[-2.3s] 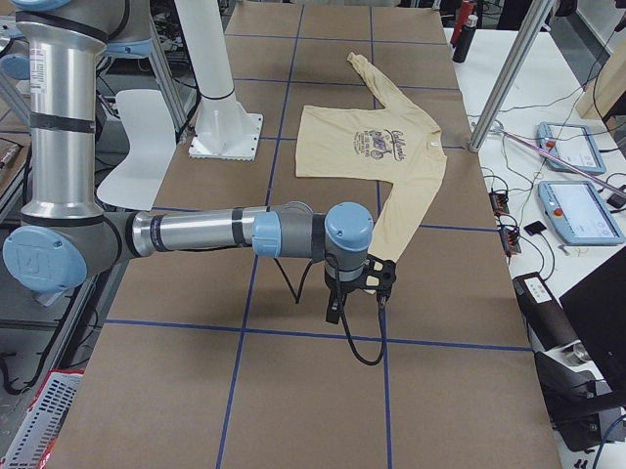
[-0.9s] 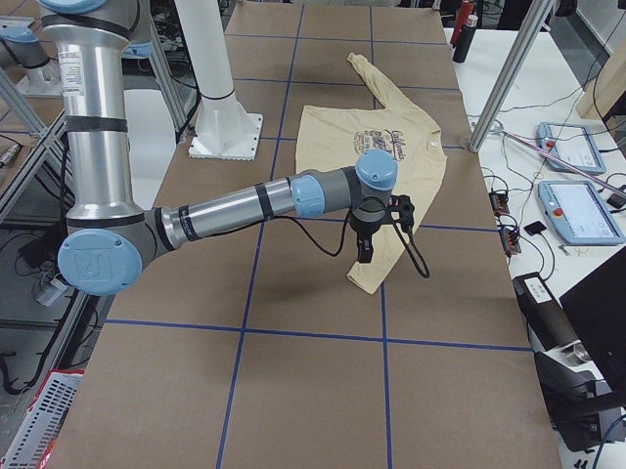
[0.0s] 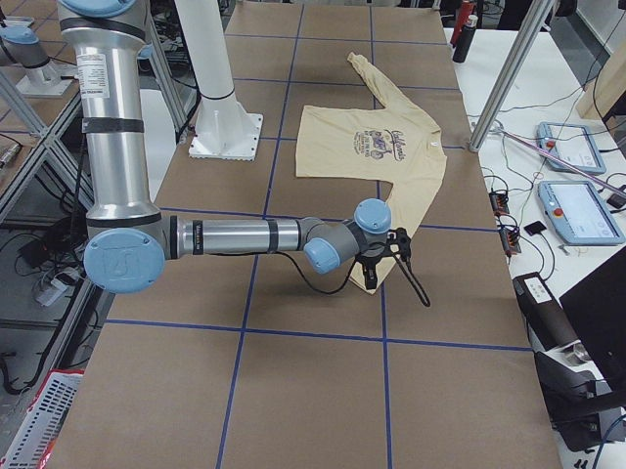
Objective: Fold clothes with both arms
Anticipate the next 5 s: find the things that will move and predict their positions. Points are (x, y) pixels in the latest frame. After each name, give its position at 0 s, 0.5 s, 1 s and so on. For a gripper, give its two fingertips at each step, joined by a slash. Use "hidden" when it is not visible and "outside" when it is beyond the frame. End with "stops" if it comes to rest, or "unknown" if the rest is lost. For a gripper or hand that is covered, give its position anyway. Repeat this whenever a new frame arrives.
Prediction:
yellow long-sleeved printed shirt: (379, 158) (379, 158) (379, 158) (379, 158) (379, 158) (379, 156) (378, 152) (376, 147) (375, 143) stops
robot's right gripper: (364, 256)/(368, 284) (362, 261)/(367, 287) (362, 267)/(366, 292) (359, 270)/(362, 295) (361, 272)/(363, 289) (369, 271)/(370, 272) (390, 231)/(390, 231) (411, 154)/(411, 154) (412, 104)/(413, 104) (407, 95)/(407, 95) (400, 104)/(401, 108)

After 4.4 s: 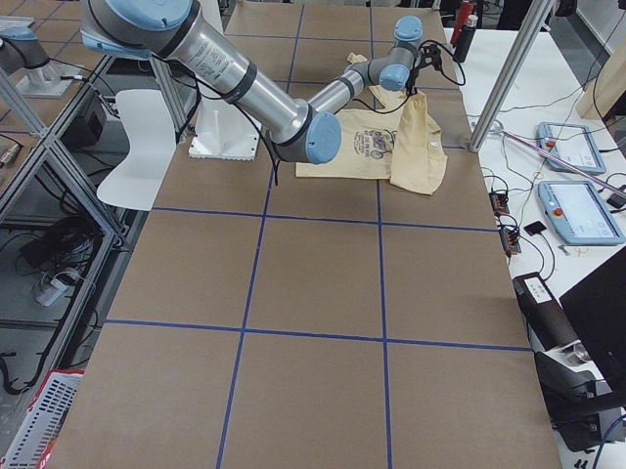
robot's right gripper: (408, 94)/(408, 95) (400, 104)/(401, 107) (398, 98)/(401, 113) (397, 100)/(399, 118) (396, 109)/(399, 126) (397, 116)/(401, 133) (399, 120)/(402, 134) (399, 126)/(402, 135) (400, 124)/(401, 128) (399, 119)/(399, 119) (397, 112)/(397, 113)

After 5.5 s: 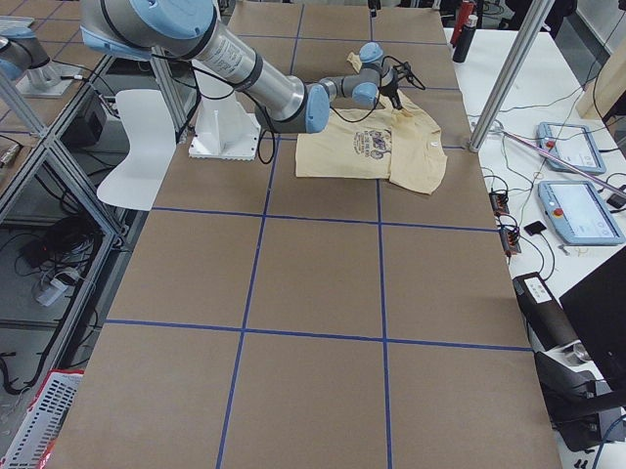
robot's left gripper: (377, 10)/(373, 17) (377, 10)/(373, 17) (378, 10)/(374, 17) (381, 14)/(378, 21) (373, 31)/(373, 38) (360, 46)/(362, 54) (357, 47)/(360, 55) (358, 49)/(360, 57) (356, 53)/(358, 61) stops
robot's right gripper: (400, 108)/(400, 108) (404, 103)/(404, 103) (401, 94)/(404, 102) (400, 87)/(405, 102) (401, 99)/(405, 115) (399, 115)/(404, 131) (397, 117)/(402, 134) (397, 119)/(402, 135) stops

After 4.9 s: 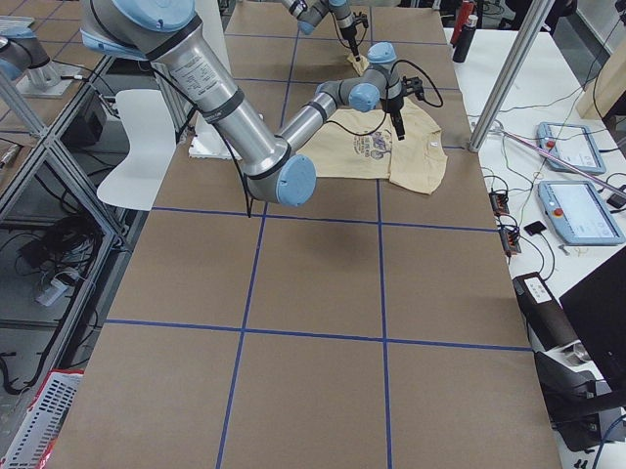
robot's left gripper: (356, 55)/(357, 61) (356, 56)/(357, 60) (357, 58)/(357, 59) (359, 59)/(359, 59) (377, 64)/(377, 64) (397, 79)/(397, 79) (415, 93)/(415, 93) (403, 105)/(403, 105) (400, 121)/(400, 121) (395, 135)/(396, 135) (377, 146)/(379, 148)
robot's right gripper: (396, 123)/(401, 139) (395, 124)/(401, 140) (395, 126)/(401, 142) (396, 136)/(401, 153) (395, 169)/(399, 188) (394, 198)/(398, 217) (396, 205)/(401, 226) stops

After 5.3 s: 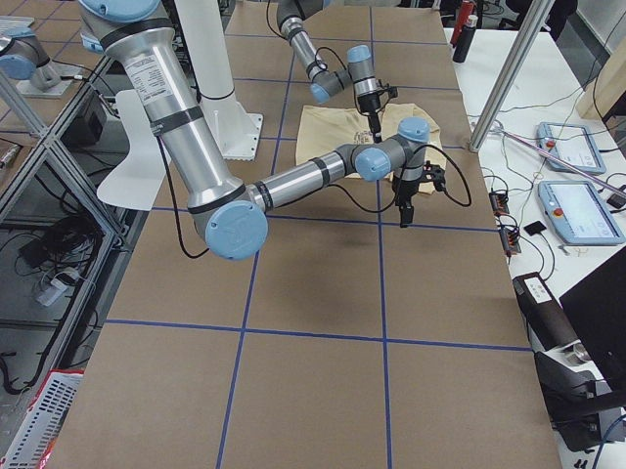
robot's left gripper: (377, 143)/(379, 145) (375, 130)/(378, 132) (357, 102)/(358, 107) (345, 83)/(345, 88) stops
robot's right gripper: (398, 206)/(403, 227) (393, 186)/(396, 208) (362, 164)/(360, 185) (328, 155)/(324, 176) (305, 162)/(301, 181) (299, 165)/(296, 183) (297, 168)/(295, 180) (296, 168)/(294, 179) (294, 173)/(294, 173) (293, 172)/(293, 172) (292, 166)/(292, 166)

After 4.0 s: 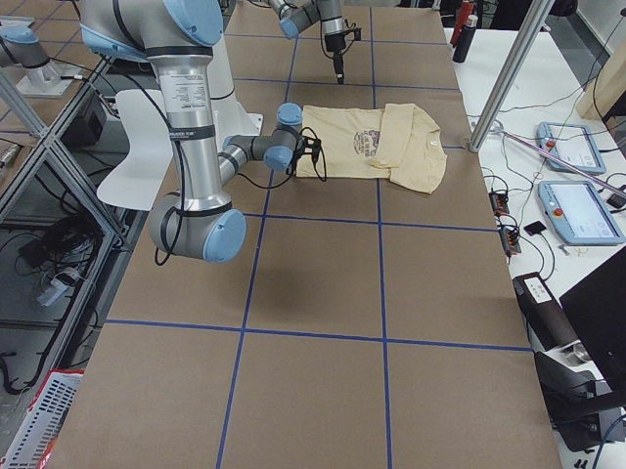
robot's right gripper: (294, 173)/(294, 173) (293, 171)/(293, 171) (292, 166)/(292, 166) (291, 166)/(291, 166) (294, 162)/(293, 169) (299, 157)/(295, 175) (301, 161)/(298, 178) (302, 163)/(298, 178) (301, 167)/(299, 176) stops

